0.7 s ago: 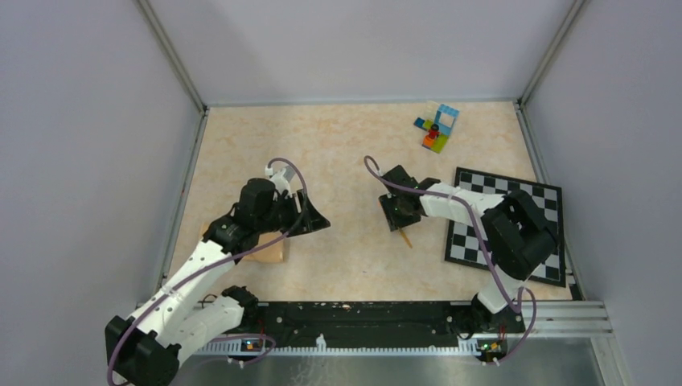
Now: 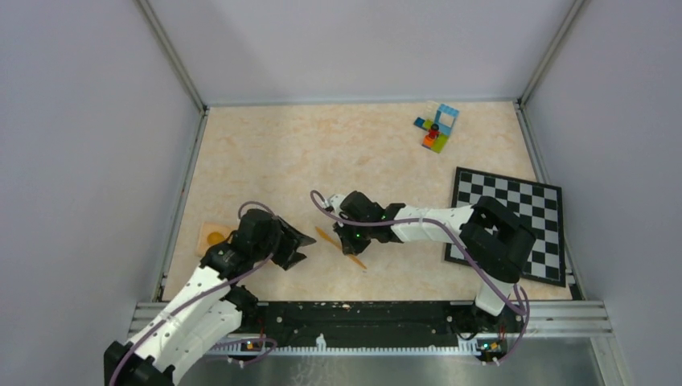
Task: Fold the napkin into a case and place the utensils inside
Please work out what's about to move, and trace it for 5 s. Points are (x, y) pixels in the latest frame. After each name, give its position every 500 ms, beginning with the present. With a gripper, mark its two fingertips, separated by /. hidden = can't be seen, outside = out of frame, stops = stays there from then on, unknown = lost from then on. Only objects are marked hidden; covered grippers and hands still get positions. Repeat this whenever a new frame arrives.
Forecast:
orange plastic knife: (341, 247) (332, 246) (330, 245) (314, 238) (265, 226) (217, 238) (220, 245) (225, 246) (232, 250) stops
robot's left gripper: (306, 255)/(314, 241) (325, 258)/(331, 245) (328, 249)/(332, 240) (327, 242)/(327, 242) (235, 215)/(235, 215) (210, 239)/(210, 239) (210, 249)/(210, 249) (210, 247)/(210, 247) (216, 248)/(216, 248) (233, 249)/(233, 249) (239, 251)/(239, 251)
robot's right gripper: (345, 250)/(345, 250) (335, 249)/(335, 249) (334, 249)/(334, 248) (332, 247)/(332, 247) (294, 242)/(302, 238) (285, 250)/(293, 248) (276, 249)/(279, 248) stops

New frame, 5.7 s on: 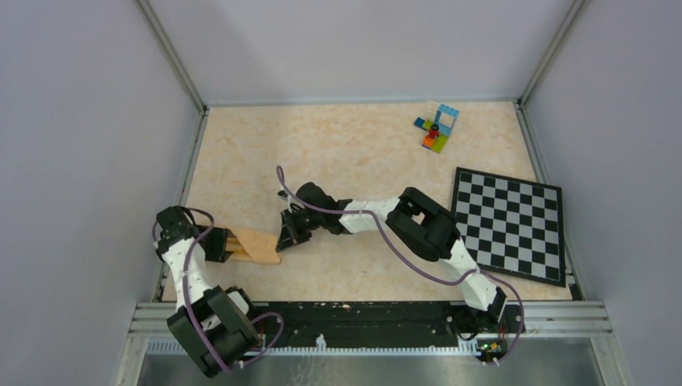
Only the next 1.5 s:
robot's left gripper: (232, 251)/(233, 237) (225, 221)/(233, 209) (280, 173)/(294, 171) (239, 119)/(266, 136)
robot's right gripper: (277, 250)/(277, 250) (277, 252)/(286, 249) (319, 223)/(336, 216) (424, 141)/(455, 131)

